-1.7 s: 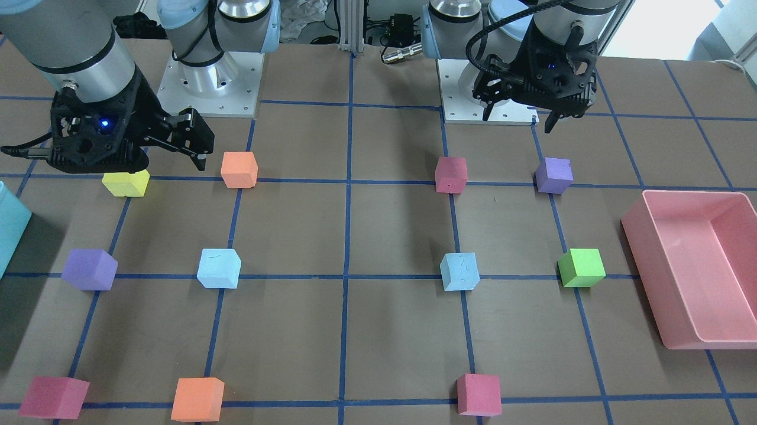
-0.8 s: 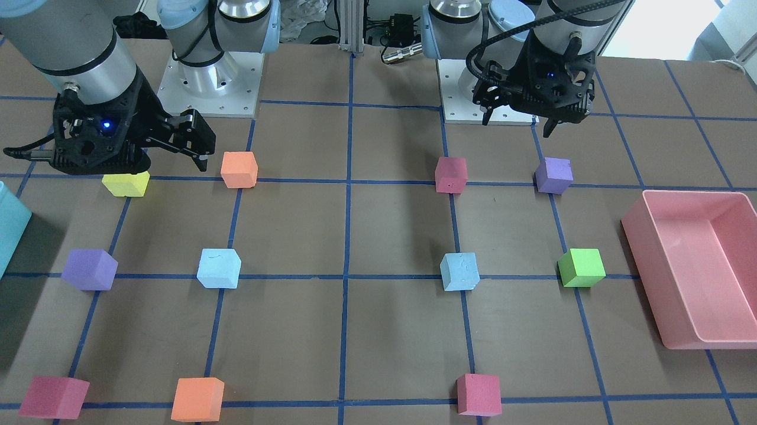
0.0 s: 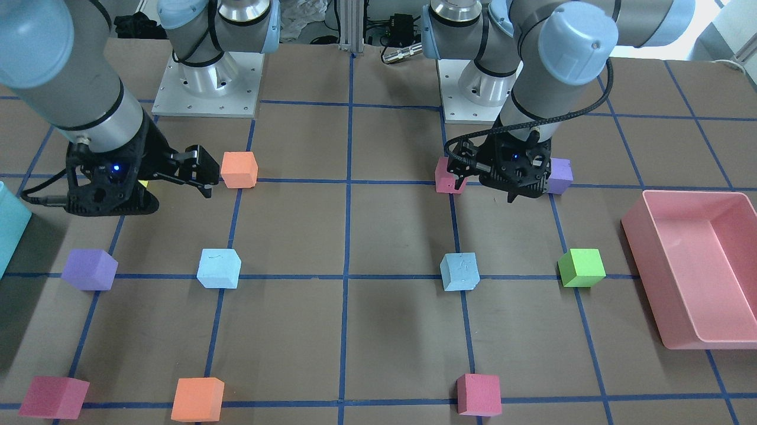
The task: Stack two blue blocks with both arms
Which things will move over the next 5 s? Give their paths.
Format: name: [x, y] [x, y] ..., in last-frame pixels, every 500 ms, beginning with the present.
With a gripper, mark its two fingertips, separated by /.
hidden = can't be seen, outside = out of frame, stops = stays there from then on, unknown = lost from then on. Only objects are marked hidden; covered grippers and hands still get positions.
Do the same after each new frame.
light blue block: [219, 268] [219, 268] [219, 268] [220, 268] [223, 268] [257, 250] [300, 227] [349, 212] stops
light blue block: [459, 272] [459, 272] [459, 272] [460, 272] [461, 272] [465, 274] [470, 277] [475, 283] [474, 280] [473, 276] [460, 266]
robot's left gripper: [505, 202]/[457, 190] [492, 236]/[447, 225] [481, 257]/[438, 247] [478, 274]/[436, 264] [489, 273]/[447, 266] [487, 275]/[450, 269] [484, 279]/[460, 275] [487, 282]/[463, 278] [484, 281]/[459, 277] [485, 273]/[461, 269] [486, 265]/[461, 260]
robot's right gripper: [207, 197]/[147, 200] [217, 262]/[162, 265] [236, 272]/[188, 275] [243, 264]/[198, 266] [235, 268]/[206, 269] [253, 252]/[226, 252] [326, 215]/[302, 212] [364, 206]/[342, 206] [362, 208]/[341, 207] [360, 206]/[338, 205] [369, 209]/[329, 208]

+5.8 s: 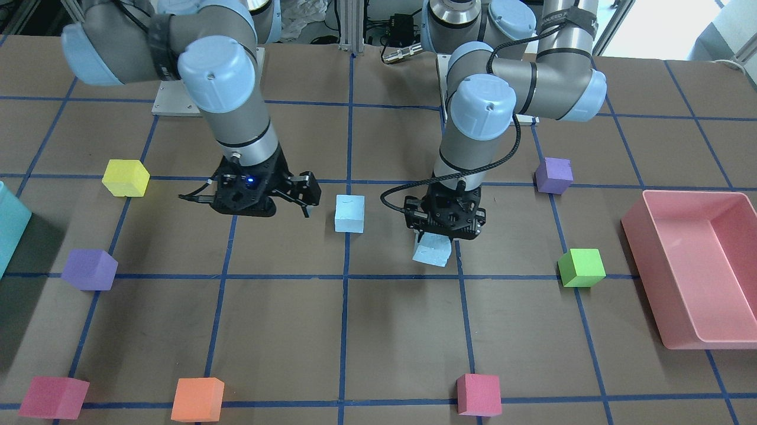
light blue block: [433, 248] [388, 224] [371, 214] [358, 207] [353, 203] stops
robot's left gripper: [445, 246]/[420, 241] [400, 221]/[376, 217] [373, 211]/[350, 206] [367, 206]/[345, 202] [363, 204]/[341, 199] [362, 203]/[340, 198] [375, 202]/[336, 194] [386, 163]/[338, 153] [444, 185]/[394, 174] [513, 184]/[459, 174] [547, 164]/[490, 158]
robot's right gripper: [308, 212]/[261, 209] [247, 192]/[192, 187] [219, 186]/[162, 178] [213, 173]/[155, 165] [205, 169]/[144, 161] [204, 147]/[144, 140] stops

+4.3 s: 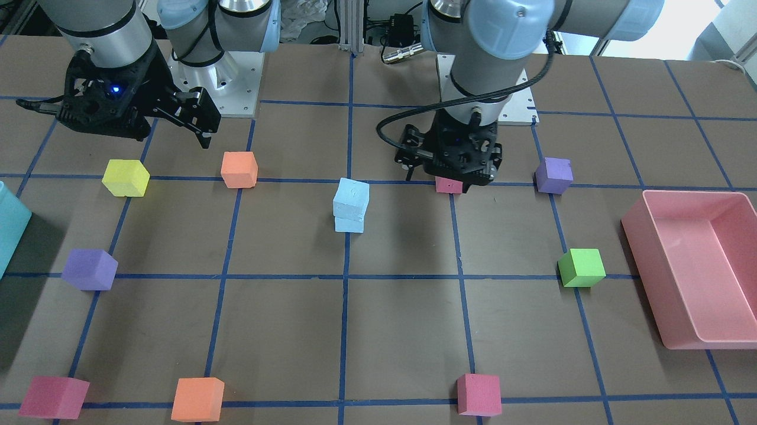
robot's left gripper: [498, 190]/[444, 179] [541, 167]/[483, 160] [554, 159]/[497, 153] [551, 159]/[494, 152] [544, 162]/[489, 156] [543, 160]/[488, 153] [545, 151]/[490, 144] [543, 153]/[489, 147] [545, 154]/[491, 148] [548, 145]/[492, 138] [547, 143]/[491, 135]

